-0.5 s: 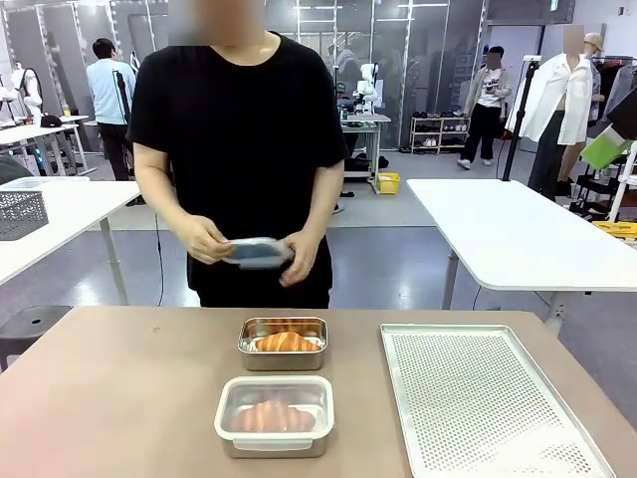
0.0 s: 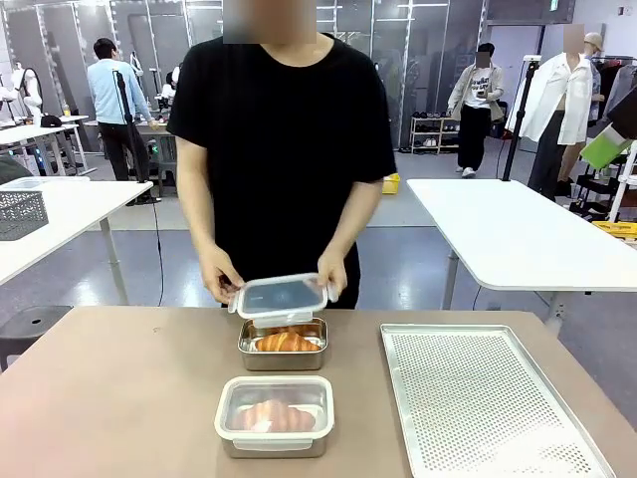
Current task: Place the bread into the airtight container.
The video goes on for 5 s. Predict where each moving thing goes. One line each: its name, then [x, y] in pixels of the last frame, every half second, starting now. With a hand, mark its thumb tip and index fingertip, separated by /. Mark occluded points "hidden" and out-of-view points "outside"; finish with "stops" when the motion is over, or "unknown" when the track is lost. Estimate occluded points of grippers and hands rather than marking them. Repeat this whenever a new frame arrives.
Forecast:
clear lid with white rim: [283, 297] [283, 310] [283, 322] [283, 333] stops
hand on the left: [242, 285]/[230, 300] [256, 295]/[252, 318] [270, 305]/[274, 335] [281, 313]/[291, 349] [280, 312]/[289, 347] [279, 312]/[287, 345] [282, 312]/[302, 341] [283, 313]/[264, 354] [265, 324]/[233, 367] [250, 323]/[227, 359] [241, 313]/[223, 335]
hand on the right: [321, 284]/[333, 298] [313, 294]/[311, 311] [304, 304]/[288, 324] [298, 314]/[274, 336] [307, 318]/[295, 345] [315, 323]/[316, 353] [317, 325]/[320, 360] [318, 326]/[323, 369] [317, 337]/[322, 374] [336, 319]/[349, 349] [355, 296]/[369, 314]

